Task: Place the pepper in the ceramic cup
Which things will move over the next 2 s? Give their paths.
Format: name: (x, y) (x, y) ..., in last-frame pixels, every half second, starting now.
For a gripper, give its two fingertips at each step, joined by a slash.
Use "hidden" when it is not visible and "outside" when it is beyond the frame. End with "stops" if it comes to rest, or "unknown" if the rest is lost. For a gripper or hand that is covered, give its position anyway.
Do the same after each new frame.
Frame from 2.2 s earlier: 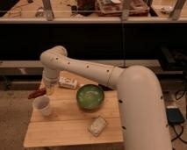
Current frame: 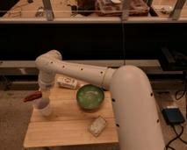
red pepper: (34, 96) (36, 96) (36, 95) (37, 95) (41, 101)
robot's right gripper: (43, 97)/(42, 94) (45, 94)/(45, 93) (46, 95)/(44, 92) (49, 100)/(43, 87) (50, 101)/(43, 86)

